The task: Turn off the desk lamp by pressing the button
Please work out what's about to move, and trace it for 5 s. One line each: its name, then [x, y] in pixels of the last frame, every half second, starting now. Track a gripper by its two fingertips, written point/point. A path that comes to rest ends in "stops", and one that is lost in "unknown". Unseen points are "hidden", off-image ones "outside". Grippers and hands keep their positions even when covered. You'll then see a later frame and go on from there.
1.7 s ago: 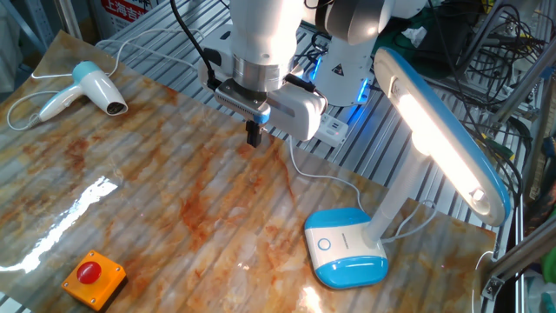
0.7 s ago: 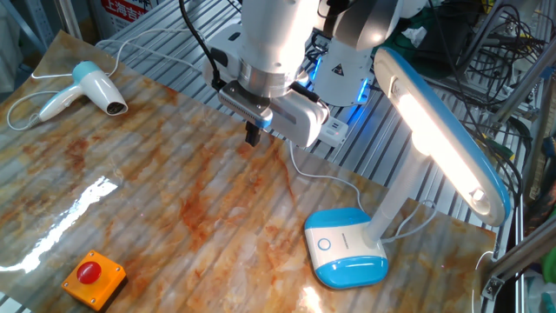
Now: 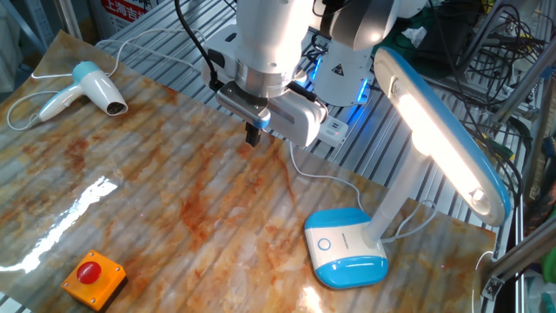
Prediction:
gripper: [252, 142]/[252, 142] [253, 142]/[253, 142] [253, 143]/[253, 143] [249, 144]/[249, 144] [240, 144]/[240, 144] [240, 145]/[240, 145] [236, 143]/[236, 143] [239, 143]/[239, 143] [242, 141]/[242, 141] stops

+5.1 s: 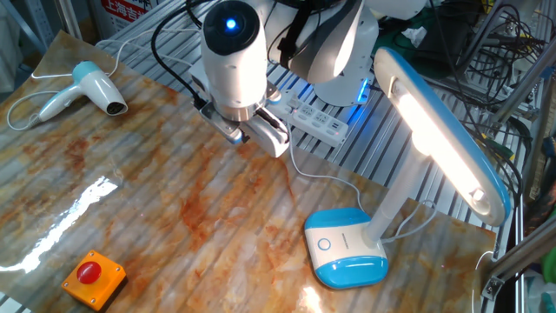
gripper: [244, 138]/[244, 138] [245, 141]/[245, 141] [245, 150]/[245, 150] [249, 169]/[249, 169] [254, 170]/[254, 170] [272, 176]/[272, 176] stops

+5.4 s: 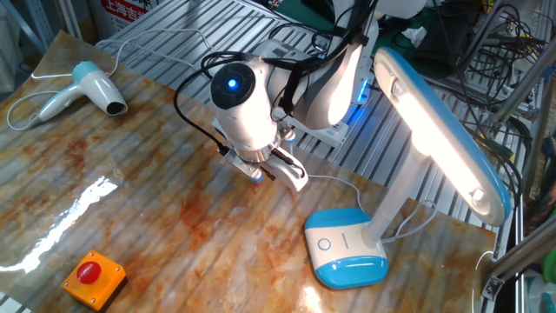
blue and white desk lamp: [408, 172] [410, 173] [417, 171] [419, 171] [420, 170] [420, 170] [422, 170] [424, 170] [422, 170] [413, 170] [408, 170]
gripper: [273, 176]/[273, 176] [286, 185]/[286, 185] [294, 190]/[294, 190] [299, 195]/[299, 195] [306, 200]/[306, 200] [305, 199]/[305, 199] [304, 199]/[304, 199] [303, 198]/[303, 198] [303, 198]/[303, 198] [306, 197]/[306, 197] [309, 197]/[309, 197]

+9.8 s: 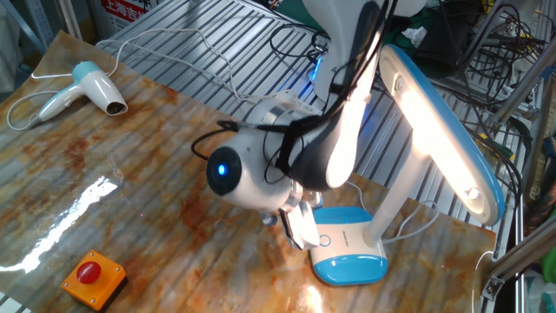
gripper: [317, 201]/[317, 201] [320, 209]/[320, 209] [325, 214]/[325, 214] [324, 221]/[324, 221] [322, 222]/[322, 222] [324, 226]/[324, 226] [328, 232]/[328, 232] [327, 232]/[327, 232] [326, 234]/[326, 234] stops

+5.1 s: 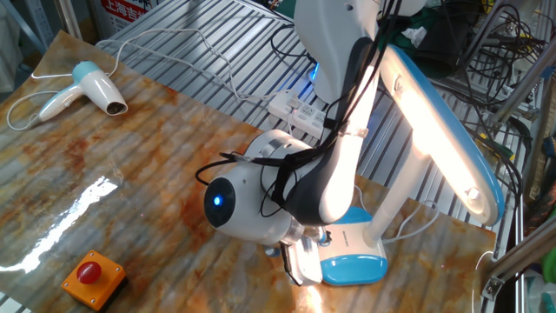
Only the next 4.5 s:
gripper: [328, 237]/[328, 237] [327, 238]/[327, 238] [326, 241]/[326, 241] [324, 239]/[324, 239] [323, 235]/[323, 235] [323, 232]/[323, 232] [323, 232]/[323, 232] [307, 217]/[307, 217] [294, 208]/[294, 208] [287, 202]/[287, 202]

